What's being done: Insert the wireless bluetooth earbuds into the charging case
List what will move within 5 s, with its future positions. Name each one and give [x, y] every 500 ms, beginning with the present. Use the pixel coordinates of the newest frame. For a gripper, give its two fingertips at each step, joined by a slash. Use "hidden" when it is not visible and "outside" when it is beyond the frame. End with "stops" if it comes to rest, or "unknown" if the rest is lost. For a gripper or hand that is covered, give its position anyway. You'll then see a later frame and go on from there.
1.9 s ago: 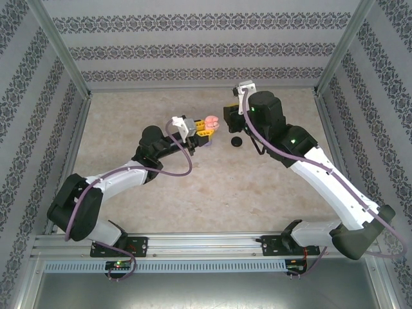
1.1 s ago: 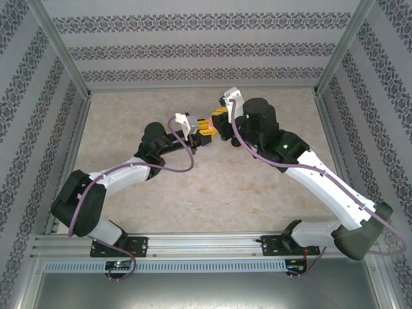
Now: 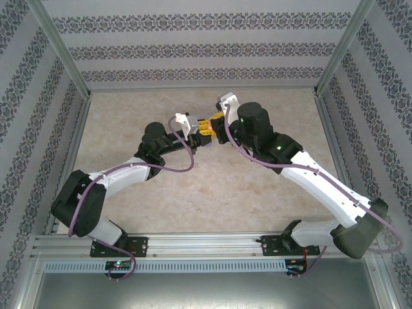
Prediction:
robot's right gripper: [212, 119]/[214, 118] [213, 121]/[215, 120] [210, 124]/[216, 120] [200, 120]/[217, 113] [210, 102]/[228, 99] [229, 113]/[229, 113] [220, 121]/[220, 121] [218, 121]/[219, 121] [215, 125]/[215, 125] [212, 120]/[212, 120] [213, 117]/[213, 117]

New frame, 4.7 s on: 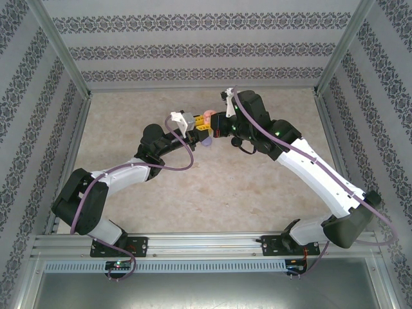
pink round charging case: [210, 117] [212, 121] [214, 125] [217, 128] [218, 129] [219, 130] [216, 135] [213, 140] [209, 158] [210, 163] [215, 166]
robot's left gripper: [210, 120]/[212, 124] [210, 121]/[212, 124] [213, 127]/[214, 130] [216, 132]/[218, 135] [217, 132]/[218, 136] [219, 132]/[220, 135] [219, 132]/[220, 135] [212, 141]/[214, 144] [208, 161]/[211, 161] [209, 166]/[212, 165] [202, 165]/[213, 162]
robot's right gripper: [212, 120]/[212, 120] [221, 112]/[221, 112] [236, 105]/[236, 105] [219, 101]/[219, 101] [215, 107]/[216, 107] [210, 117]/[210, 117] [221, 128]/[222, 128] [248, 138]/[256, 140] [250, 142]/[264, 146] [252, 139]/[266, 144] [254, 132]/[270, 138]

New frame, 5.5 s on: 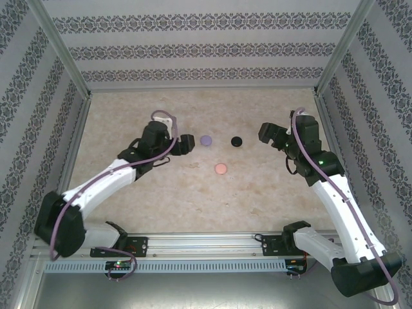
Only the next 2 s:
robot's left gripper: [174, 139]/[192, 140] [123, 123]/[150, 125] [113, 148]/[137, 148] [124, 144]/[146, 145] [123, 143]/[145, 144]
robot's right gripper: [266, 128]/[289, 137] [290, 127]/[315, 135] [278, 142]/[300, 146] [270, 142]/[292, 143] [270, 139]/[292, 141]

